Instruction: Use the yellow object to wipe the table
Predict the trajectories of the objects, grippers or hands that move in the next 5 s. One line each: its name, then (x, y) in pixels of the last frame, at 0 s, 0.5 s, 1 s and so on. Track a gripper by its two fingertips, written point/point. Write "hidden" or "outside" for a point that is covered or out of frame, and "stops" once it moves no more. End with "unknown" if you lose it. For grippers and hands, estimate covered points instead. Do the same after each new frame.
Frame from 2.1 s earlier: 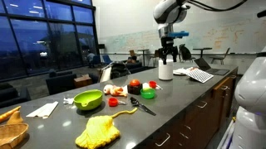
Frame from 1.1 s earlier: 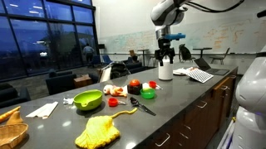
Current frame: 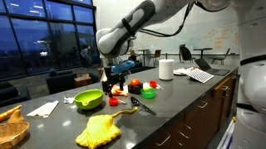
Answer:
gripper: (122, 91)/(112, 97) (122, 90)/(112, 97) (121, 92)/(112, 99) (114, 101)/(103, 109) (100, 106)/(87, 115) (100, 105)/(87, 115) (100, 110)/(87, 120) (99, 124)/(89, 131) (94, 126)/(91, 128) (95, 126)/(93, 127) (104, 123)/(101, 125)

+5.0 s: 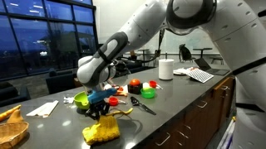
yellow knitted cloth: (103, 130) (119, 126) (121, 125) (117, 126) (115, 126) (112, 127) (109, 128) (106, 128) (104, 129) stops
gripper: (104, 123)/(101, 125) (121, 118)/(119, 120) (122, 118)/(119, 120) (113, 120)/(111, 123) (114, 120)/(112, 122) (116, 117)/(111, 122) (109, 117)/(101, 127) (100, 124)/(97, 127) stops

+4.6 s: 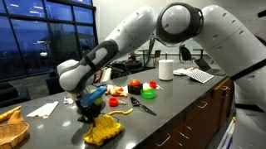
yellow knitted cloth: (104, 129) (104, 129) (103, 129) (110, 122) (117, 116) (124, 111) (128, 109) (130, 108) (130, 108) (133, 108) (142, 108)
black serving spoon: (142, 106) (142, 106) (142, 106) (142, 106) (142, 106) (143, 106) (146, 105) (147, 105) (147, 105) (149, 105) (157, 104)
gripper: (98, 124)/(96, 126) (98, 124)/(96, 126) (98, 123)/(96, 126) (107, 116)/(106, 118) (118, 109)/(116, 110) (128, 105)/(126, 106) (134, 103)/(133, 104) (135, 103)/(133, 104) (135, 103)/(133, 105) (136, 104)/(134, 105) (142, 104)/(140, 105)

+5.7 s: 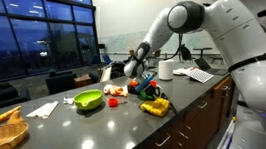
yellow knitted cloth: (156, 107) (160, 106) (161, 106) stops
black serving spoon: (169, 103) (173, 102) (174, 102) stops
gripper: (161, 102)/(160, 104) (165, 102)/(164, 103) (167, 101)/(165, 103) (170, 98)/(164, 103) (170, 95)/(159, 101) (163, 91)/(152, 96) (163, 82)/(152, 88) (166, 78)/(153, 82) (173, 84)/(161, 89) (175, 87)/(164, 93) (174, 87)/(164, 93)

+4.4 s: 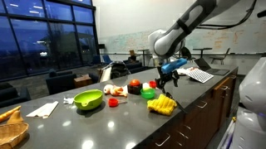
yellow knitted cloth: (162, 105) (162, 105) (162, 105) (162, 105) (162, 105) (162, 106) (161, 106) (157, 104) (150, 104) (142, 103) (135, 102)
gripper: (175, 87)/(165, 93) (175, 87)/(165, 93) (171, 89)/(164, 94) (171, 94)/(166, 98) (169, 99)/(167, 100) (166, 101)/(166, 101) (162, 104)/(162, 104) (158, 103)/(158, 103) (149, 102)/(149, 102) (142, 102)/(142, 102) (134, 101)/(134, 101)

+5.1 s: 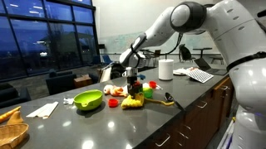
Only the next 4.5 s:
yellow knitted cloth: (134, 101) (128, 101) (124, 100) stops
red measuring cup: (115, 103) (111, 104) (108, 105) stops
gripper: (133, 101)/(133, 101) (128, 100)/(128, 100) (122, 99)/(122, 99) (122, 96)/(121, 96) (121, 83)/(117, 85) (125, 73)/(119, 77) (128, 65)/(120, 69) (127, 62)/(118, 64) (128, 59)/(119, 61) (133, 60)/(122, 62)

